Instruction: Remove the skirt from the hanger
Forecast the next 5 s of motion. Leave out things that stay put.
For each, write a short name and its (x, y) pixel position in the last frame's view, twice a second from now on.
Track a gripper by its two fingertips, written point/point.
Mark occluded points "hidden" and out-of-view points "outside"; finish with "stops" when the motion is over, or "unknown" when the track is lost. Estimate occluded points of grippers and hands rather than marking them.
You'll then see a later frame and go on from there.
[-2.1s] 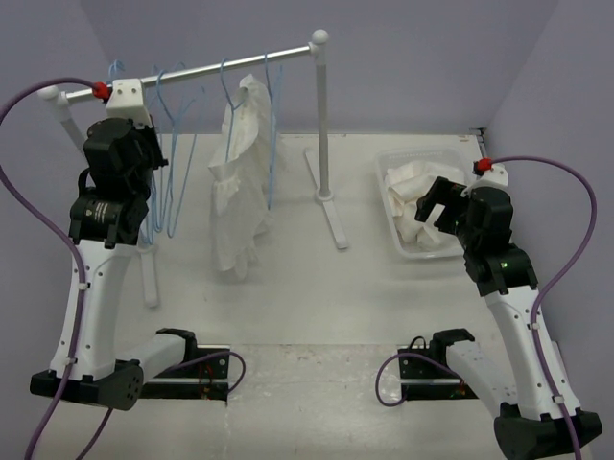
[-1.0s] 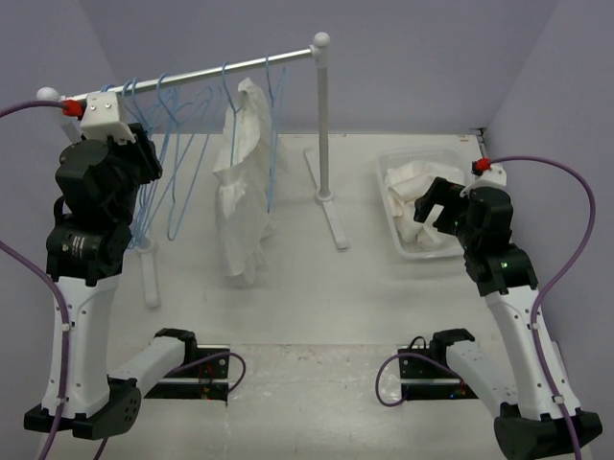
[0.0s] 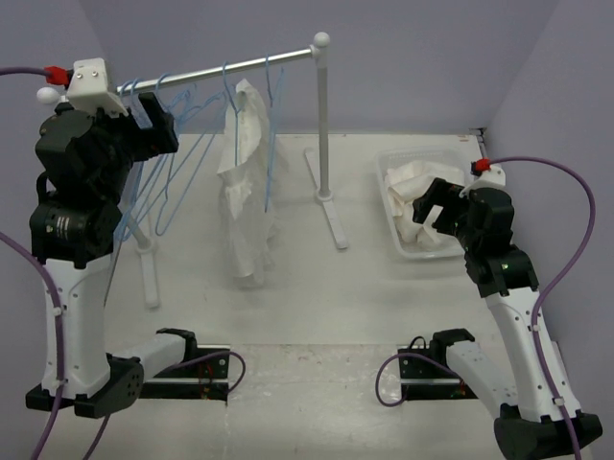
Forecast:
blue wire hanger: (160, 155) (161, 155) (159, 155) (155, 155) (153, 157) (155, 159) (157, 156) (164, 152) (154, 147) (154, 152) (147, 156)
blue wire hanger: (180, 151) (178, 150) (179, 150) (182, 150) (193, 146) (185, 151) stops
robot's left gripper: (120, 121)/(170, 116) (128, 113)/(156, 109) (127, 106)/(141, 104) (133, 105)/(135, 104) (130, 105)/(130, 105) (129, 107)/(134, 106) (133, 106)/(133, 106) (139, 101)/(139, 101) (117, 106)/(117, 106) (103, 120)/(127, 110) (141, 155)/(156, 151)

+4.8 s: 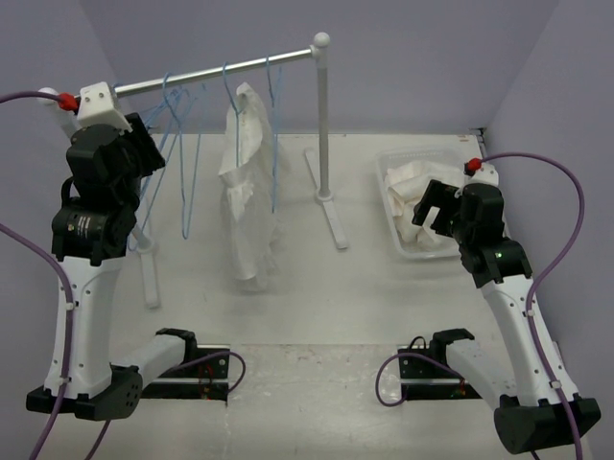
robot's left gripper: (129, 146)/(151, 139) (144, 160)/(160, 156) (135, 164)/(155, 159) (135, 168)/(153, 164) (125, 157)/(147, 152) (127, 160)/(147, 155) (125, 149)/(146, 146) (132, 162)/(146, 160) (132, 162)/(139, 161) (135, 158)/(135, 158) (135, 150)/(139, 150)

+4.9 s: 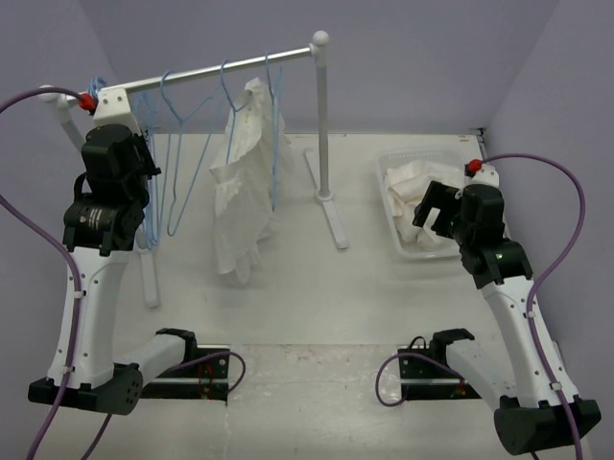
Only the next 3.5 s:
blue wire hanger: (129, 165) (126, 169) (122, 169) (117, 165) (113, 161) stops
robot's left gripper: (134, 150)/(136, 150) (115, 155)/(161, 146) (109, 114)/(161, 112) (156, 139)/(198, 138) (165, 204)/(204, 198) (158, 221)/(196, 212) (158, 226)/(195, 216) (158, 228)/(196, 218)
robot's right gripper: (418, 208)/(454, 218) (418, 208)/(454, 218) (420, 206)/(456, 215) (421, 205)/(457, 215) (430, 210)/(464, 225) (439, 213)/(473, 231) (443, 217)/(478, 236) (445, 218)/(479, 236)

